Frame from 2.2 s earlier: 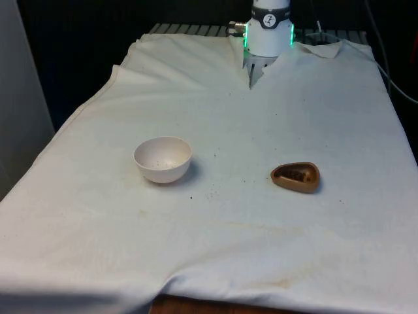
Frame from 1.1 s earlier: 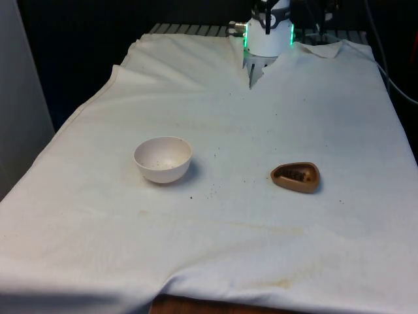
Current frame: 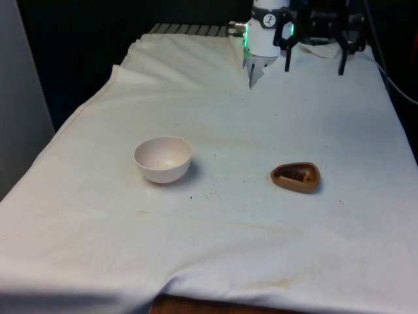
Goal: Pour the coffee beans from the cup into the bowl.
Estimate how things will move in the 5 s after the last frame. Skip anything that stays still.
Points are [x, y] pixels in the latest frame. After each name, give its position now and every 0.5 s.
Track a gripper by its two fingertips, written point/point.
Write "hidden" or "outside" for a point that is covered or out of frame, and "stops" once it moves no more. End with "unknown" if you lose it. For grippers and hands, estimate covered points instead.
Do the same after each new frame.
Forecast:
brown wooden cup: [297, 177] [297, 177] [297, 177] [297, 177] [297, 177] [297, 177] [297, 177] [297, 177] [295, 177] [292, 175] [287, 166]
coffee beans: [292, 175] [292, 175] [292, 175] [292, 175] [292, 175] [292, 175] [292, 175] [292, 175] [291, 175] [289, 173] [285, 164]
black robot gripper: [287, 71]/[340, 74] [295, 94]/[346, 98] [302, 116]/[352, 122] [307, 136]/[357, 144] [313, 152]/[362, 160] [303, 166]/[352, 175] [300, 168]/[347, 176] [298, 173]/[336, 181] [302, 177]/[324, 182] [307, 178]/[316, 180] [304, 167]/[313, 171]

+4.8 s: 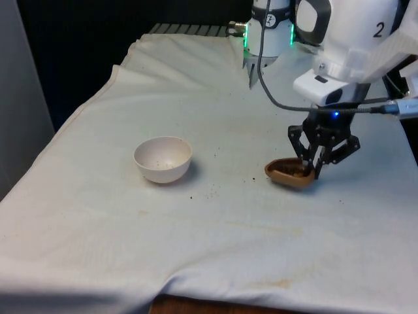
brown wooden cup: [291, 173] [283, 155] [271, 138] [253, 126] [234, 123] [218, 122] [202, 121] [187, 119] [172, 116] [169, 117] [169, 118]
coffee beans: [288, 171] [280, 153] [269, 136] [251, 124] [232, 121] [215, 120] [200, 119] [185, 116] [171, 113] [168, 114] hidden
black robot gripper: [306, 175]/[315, 178] [299, 156]/[308, 161] [289, 138]/[298, 143] [271, 125]/[281, 131] [251, 120]/[262, 127] [234, 119]/[245, 125] [218, 117]/[228, 123] [202, 114]/[212, 119] [187, 110]/[197, 114] [183, 108]/[193, 112] [182, 108]/[192, 110]

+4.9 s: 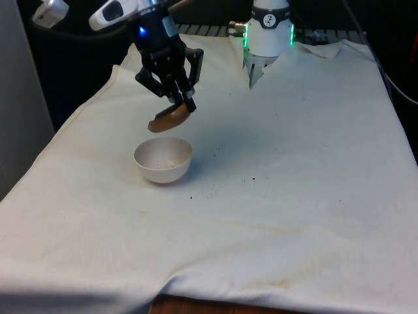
brown wooden cup: [169, 118] [169, 117] [169, 115] [169, 113] [168, 110] [168, 106] [168, 101] [166, 105] [164, 108] [159, 103] [158, 98]
black robot gripper: [182, 108]/[192, 111] [181, 106]/[191, 107] [181, 104]/[189, 103] [180, 101]/[188, 99] [178, 95]/[185, 92] [177, 89]/[184, 85] [176, 83]/[183, 79] [171, 86]/[178, 82] [167, 90]/[174, 86] [160, 84]/[167, 80] [158, 77]/[165, 73]

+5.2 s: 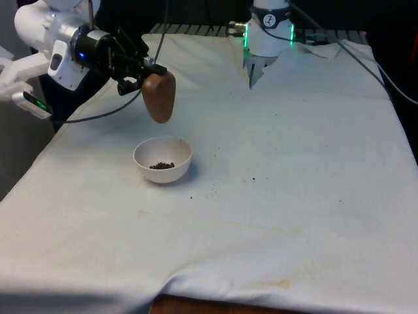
brown wooden cup: [159, 96] [159, 95] [161, 96] [168, 102] [175, 108] [182, 116] [189, 122] [197, 122] [202, 119] [206, 119] [211, 119]
black robot gripper: [158, 75]/[166, 71] [159, 73]/[166, 69] [160, 74]/[168, 70] [168, 81]/[176, 77] [176, 88]/[183, 84] [183, 96]/[191, 92] [192, 105]/[200, 100] [200, 105]/[209, 101] [207, 103]/[216, 98] [212, 103]/[221, 98] [217, 104]/[227, 99]

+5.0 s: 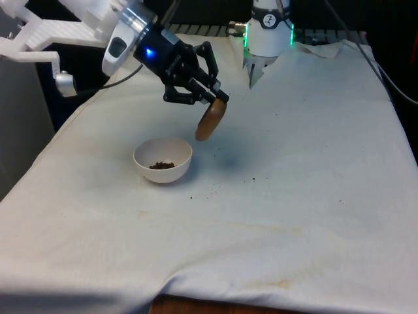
brown wooden cup: [211, 119] [217, 120] [224, 123] [229, 125] [231, 130] [233, 134] [234, 139] [236, 143] [238, 147] [246, 148] [255, 153]
black robot gripper: [217, 104]/[227, 99] [224, 106]/[235, 103] [231, 109]/[242, 107] [237, 112]/[249, 111] [240, 117]/[252, 118] [243, 123]/[255, 124] [246, 129]/[259, 131] [249, 135]/[261, 138] [251, 140]/[263, 143] [261, 143]/[272, 146] [270, 150]/[280, 152]

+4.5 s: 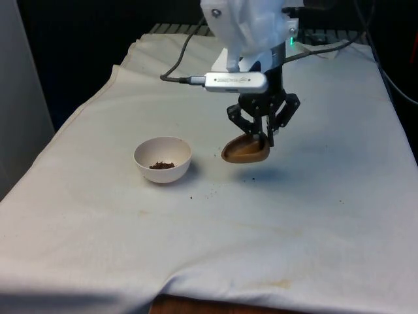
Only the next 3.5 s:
brown wooden cup: [246, 148] [255, 153] [263, 158] [268, 166] [274, 173] [276, 176] stops
black robot gripper: [261, 143]/[272, 146] [270, 150]/[280, 152] [279, 157]/[288, 158] [280, 163]/[296, 164] [281, 170]/[305, 170] [280, 164]/[312, 164] [278, 150]/[318, 151] [277, 136]/[323, 137]

